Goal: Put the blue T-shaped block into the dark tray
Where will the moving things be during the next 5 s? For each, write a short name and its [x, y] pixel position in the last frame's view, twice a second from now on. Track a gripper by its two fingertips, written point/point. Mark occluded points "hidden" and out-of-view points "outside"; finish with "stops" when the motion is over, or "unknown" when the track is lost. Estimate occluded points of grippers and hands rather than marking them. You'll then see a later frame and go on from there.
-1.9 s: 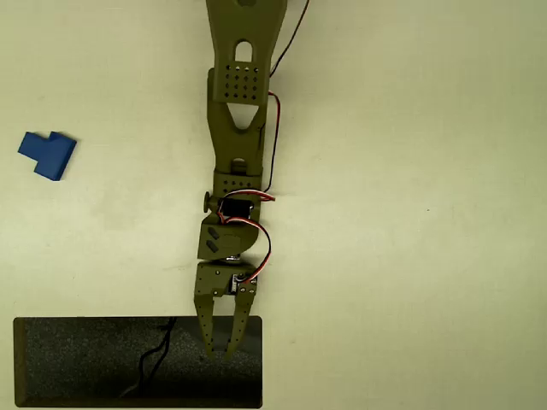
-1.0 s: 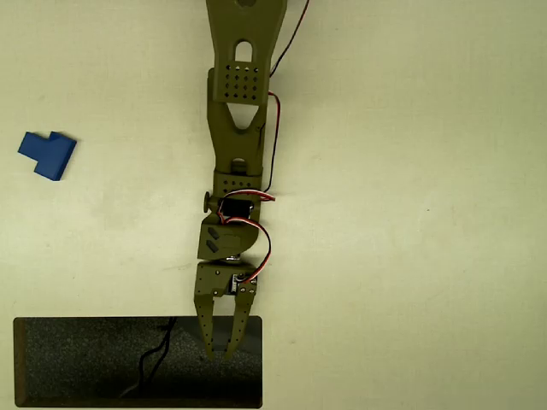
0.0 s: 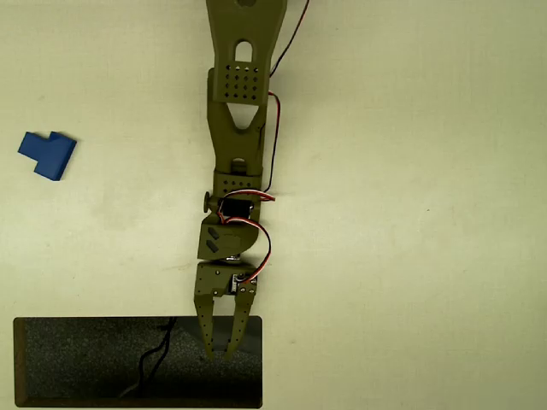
blue T-shaped block: [49, 155] [49, 155] [49, 155] [49, 155] [64, 156] [80, 158] [93, 159] [96, 158] [96, 158] [95, 168] [91, 215]
olive green gripper: [212, 359]/[227, 360] [212, 359]/[220, 359] [193, 399]/[200, 400] [114, 114]/[121, 116] [97, 133]/[103, 136] [80, 153]/[86, 156] [80, 173]/[86, 175] [128, 169]/[135, 170] [109, 96]/[116, 98] [90, 123]/[97, 125] [114, 177]/[121, 179]

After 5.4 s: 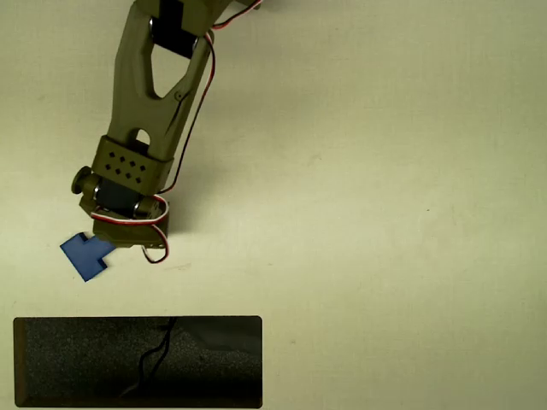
blue T-shaped block: [88, 254] [88, 254] [91, 256] [143, 277] [185, 294] [185, 294] hidden hidden hidden hidden hidden
olive green gripper: [133, 220]/[140, 221] [101, 220]/[107, 221] [69, 239]/[75, 241] [83, 226]/[89, 228] [103, 221]/[110, 222] [155, 248]/[162, 249] [184, 278]/[192, 279] [200, 311]/[208, 311] [215, 343]/[224, 343] [222, 357]/[233, 357] [224, 358]/[239, 358]

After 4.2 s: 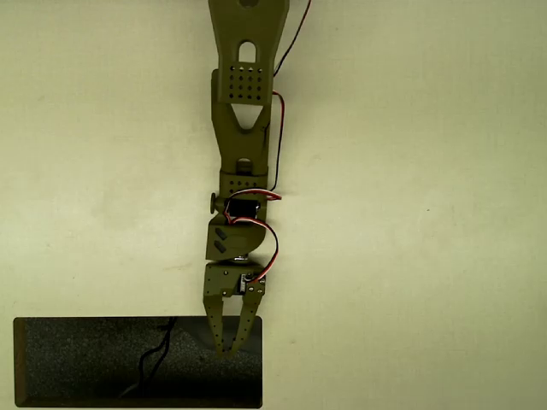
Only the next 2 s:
olive green gripper: [221, 356]/[230, 356] [223, 358]/[236, 358] [224, 359]/[241, 359] [226, 360]/[247, 360] [226, 360]/[247, 360]

